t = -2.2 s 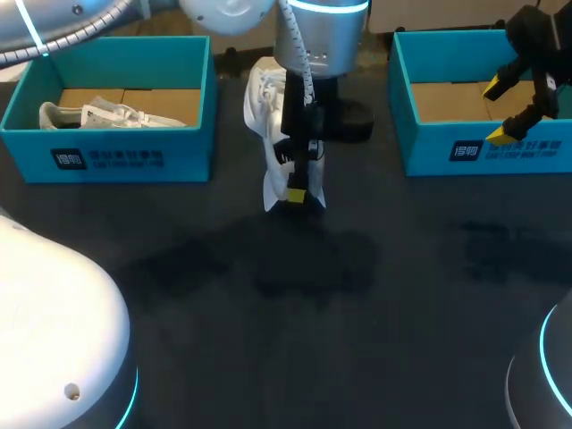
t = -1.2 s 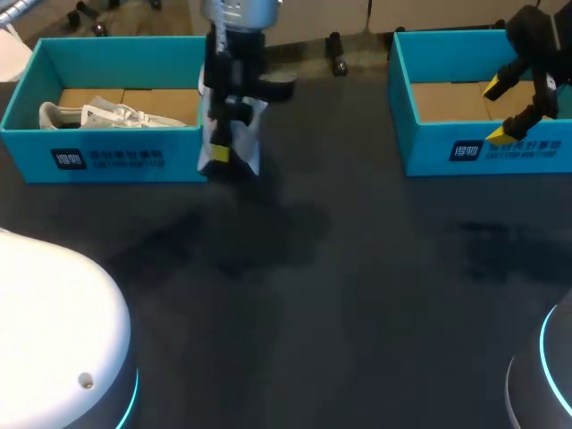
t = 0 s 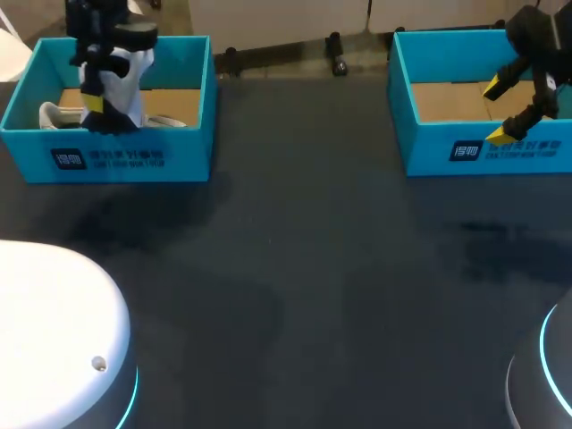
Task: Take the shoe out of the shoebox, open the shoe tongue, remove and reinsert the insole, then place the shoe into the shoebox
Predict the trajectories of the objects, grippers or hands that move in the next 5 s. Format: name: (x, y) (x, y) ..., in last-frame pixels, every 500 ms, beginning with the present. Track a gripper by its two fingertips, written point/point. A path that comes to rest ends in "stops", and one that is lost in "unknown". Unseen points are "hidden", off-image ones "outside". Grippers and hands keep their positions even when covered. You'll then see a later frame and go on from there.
white and beige sneaker: (121, 67) (90, 61) (68, 56) (55, 52) (55, 52) (49, 51) (36, 41) (31, 24) (30, 13) (32, 8) (33, 7)
robot's left gripper: (100, 107)/(98, 110) (66, 102)/(62, 106) (26, 93)/(21, 96) (21, 89)/(16, 91) (21, 89)/(16, 91) (11, 87)/(7, 90) outside outside (6, 33)/(2, 35) (10, 26)/(7, 28) (10, 25)/(6, 27)

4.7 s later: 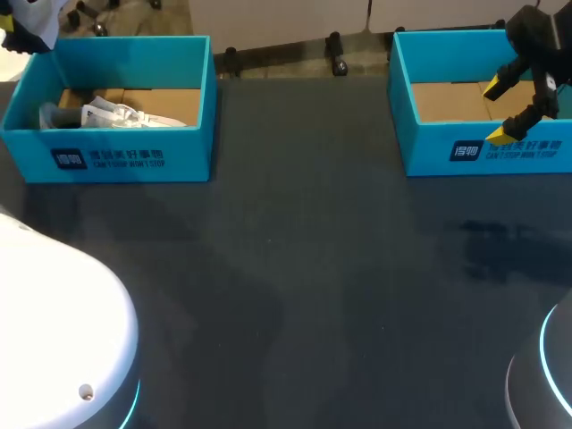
white and beige sneaker: (33, 7) (36, 6) (46, 6) (64, 9) (71, 10) (73, 11) (74, 11) (69, 13) (72, 17) (75, 19) (85, 24)
robot's left gripper: (10, 25)/(6, 27) (9, 22)/(5, 24) (4, 10)/outside outside outside outside outside outside outside outside (13, 12)/(7, 9)

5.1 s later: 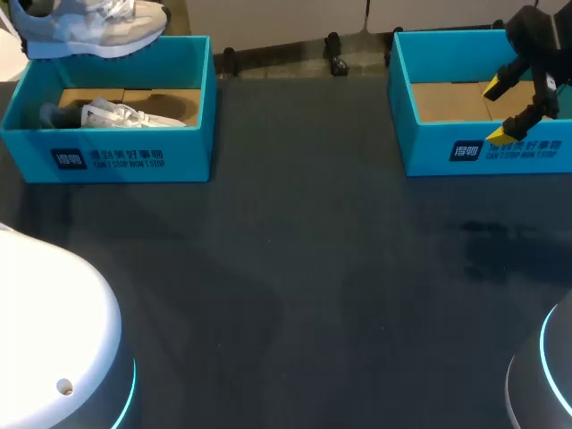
white and beige sneaker: (88, 25) (102, 39) (111, 55) (118, 68) (124, 79) (129, 88) stops
robot's left gripper: (17, 15)/(11, 12) (34, 30)/(28, 27) (45, 47)/(40, 44) (51, 59)/(46, 56) (62, 70)/(56, 68) (68, 81)/(63, 79) (73, 78)/(61, 73) (88, 67)/(53, 55) (85, 50)/(46, 43) (73, 43)/(31, 38) (73, 47)/(31, 42)

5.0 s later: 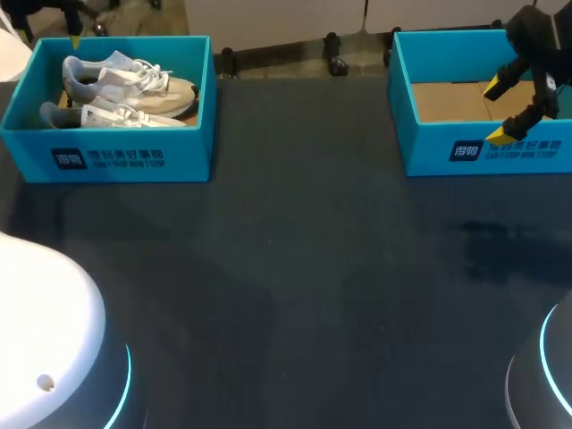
white sneaker with black N logo: (114, 129) (114, 129) (114, 129) (114, 129) (114, 129) (114, 129) (114, 129) (114, 127) (113, 120) (109, 107) (106, 91)
robot's left gripper: (73, 46)/(32, 41) (66, 70)/(28, 66) (61, 86)/(40, 84) (57, 99)/(39, 97) (55, 109)/(38, 108) (54, 118)/(39, 117) (55, 124)/(39, 124) (56, 129)/(41, 128) (51, 129)/(44, 129) (47, 117)/(41, 116) (41, 94)/(36, 93)

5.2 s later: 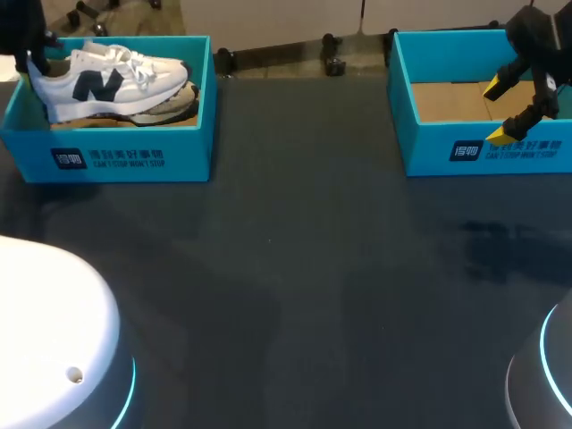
white sneaker with black N logo: (105, 85) (102, 68) (100, 54) (101, 53) (108, 51) (115, 49) (126, 51) (155, 71) (185, 90) (223, 120) (256, 145)
robot's left gripper: (39, 85)/(33, 84) (31, 60)/(25, 59) (30, 57)/(24, 56) (30, 57)/(24, 55) (30, 56)/(24, 55) (32, 55)/(26, 54) (47, 52)/(40, 51) (64, 60)/(57, 59) (102, 92)/(95, 91) (135, 121)/(128, 120) (165, 142)/(157, 141)

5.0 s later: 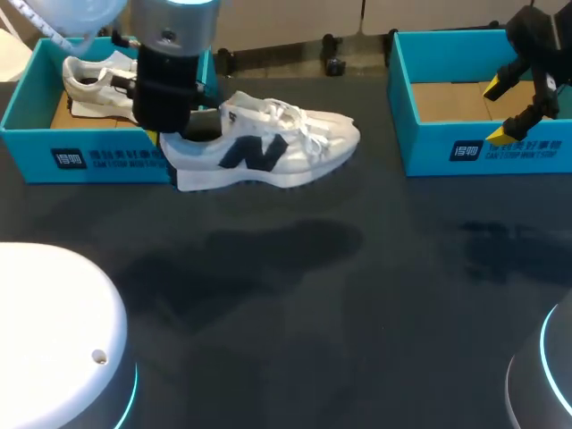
white sneaker with black N logo: (256, 145) (277, 157) (294, 167) (294, 178) (296, 205) (298, 224) (300, 241) (299, 251) stops
robot's left gripper: (165, 142)/(157, 141) (189, 160)/(182, 159) (201, 163)/(194, 162) (202, 171)/(194, 169) (209, 201)/(202, 200) (215, 222)/(208, 221) (222, 240)/(216, 238) (222, 246)/(216, 245) (229, 249)/(206, 244) (239, 224)/(190, 221) (214, 199)/(164, 213)

